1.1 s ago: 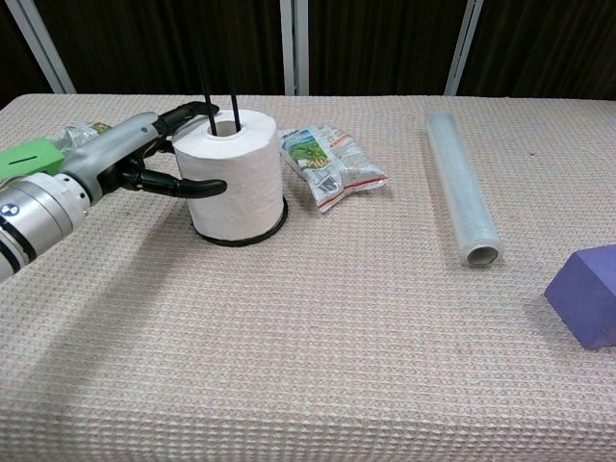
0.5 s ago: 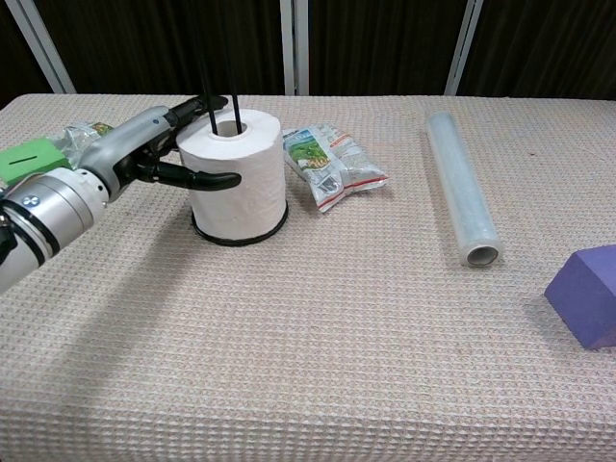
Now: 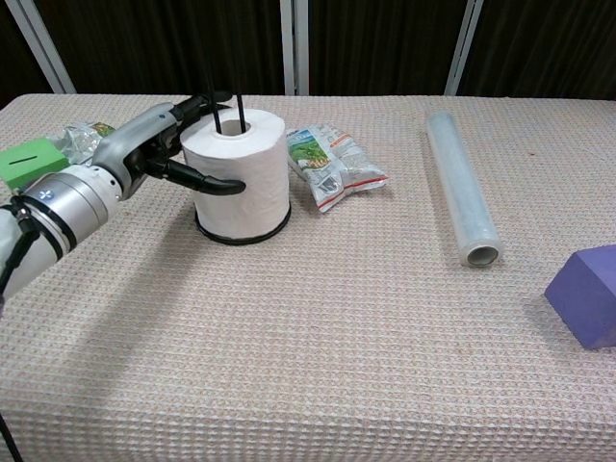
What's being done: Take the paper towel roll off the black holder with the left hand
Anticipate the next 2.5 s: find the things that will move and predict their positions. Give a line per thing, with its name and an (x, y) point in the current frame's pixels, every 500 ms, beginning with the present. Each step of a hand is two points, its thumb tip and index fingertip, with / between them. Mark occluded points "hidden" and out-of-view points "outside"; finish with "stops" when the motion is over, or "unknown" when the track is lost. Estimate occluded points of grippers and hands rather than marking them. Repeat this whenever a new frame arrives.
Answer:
white paper towel roll: (237, 173) (236, 137) hidden hidden (98, 171) (110, 207)
black wire towel holder: (236, 162) (241, 159) (254, 152) stops
left robot hand: (244, 187)/(230, 96) (240, 139)/(215, 53) outside outside (98, 189)/(92, 64) (95, 213)/(98, 91)

